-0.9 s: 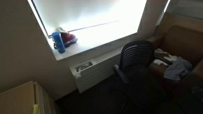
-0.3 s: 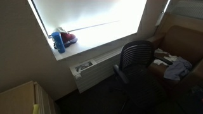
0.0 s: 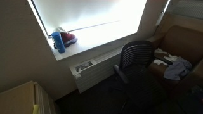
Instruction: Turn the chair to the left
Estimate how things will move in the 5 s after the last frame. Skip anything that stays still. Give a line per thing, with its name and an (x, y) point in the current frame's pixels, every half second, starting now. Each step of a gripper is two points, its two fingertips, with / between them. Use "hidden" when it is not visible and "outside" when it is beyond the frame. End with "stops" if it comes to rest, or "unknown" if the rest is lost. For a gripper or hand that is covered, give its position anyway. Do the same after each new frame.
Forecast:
gripper: outside (186, 40)/(176, 36) (194, 45)/(182, 44) (193, 46)/(182, 46) (184, 55)/(176, 57) (183, 57)/(175, 58) (175, 61)/(166, 62) (178, 60)/(170, 63) (183, 61)/(176, 64) (177, 64)/(170, 66) (174, 64)/(167, 67)

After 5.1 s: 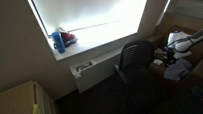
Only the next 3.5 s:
black office chair: (140, 75) (140, 75) (139, 75) (139, 75) (139, 75) (136, 74) (133, 73) (131, 73)
gripper: (173, 64)/(166, 66) (172, 63)/(165, 65) (171, 62)/(164, 64) (171, 63)/(166, 64) (173, 66)/(167, 67) (167, 73)/(160, 74) (162, 74)/(155, 74) (151, 72)/(146, 71)

